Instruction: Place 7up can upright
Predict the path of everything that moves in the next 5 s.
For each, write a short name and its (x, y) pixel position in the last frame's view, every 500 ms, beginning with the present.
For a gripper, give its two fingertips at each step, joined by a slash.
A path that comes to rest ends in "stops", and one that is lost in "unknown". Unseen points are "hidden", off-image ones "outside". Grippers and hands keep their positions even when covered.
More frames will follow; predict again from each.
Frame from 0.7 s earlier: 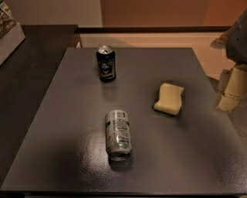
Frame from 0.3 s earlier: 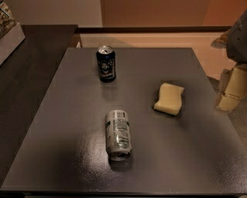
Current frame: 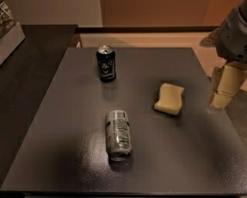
silver and green 7up can: (118, 135) (118, 135) (118, 135) (118, 135) (118, 135) (118, 135) (118, 135) (118, 135) (118, 135) (118, 132) (117, 119)
robot gripper: (200, 43)/(210, 111) (169, 42)/(191, 109) (139, 45)/(176, 111) (112, 53)/(164, 116) (94, 74)/(163, 121) (88, 99)/(164, 128) (83, 120)/(162, 137) (81, 136)/(157, 146) (87, 143)/(150, 150) (100, 139)/(135, 144) (98, 123)/(131, 134)

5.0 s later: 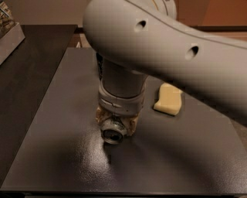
silver and green 7up can: (117, 119) (118, 114) (120, 110) (120, 107) (116, 108) (109, 109) (103, 108) (99, 108) (99, 113) (99, 117) (100, 119)
robot gripper: (98, 123)/(131, 134) (102, 111)/(125, 130) (106, 100)/(119, 127) (108, 93)/(113, 123) (105, 94)/(104, 120) (100, 94)/(95, 116) (96, 93)/(90, 115) (94, 94)/(87, 116) (95, 98)/(89, 121) (95, 101)/(90, 126) (95, 103)/(91, 130)

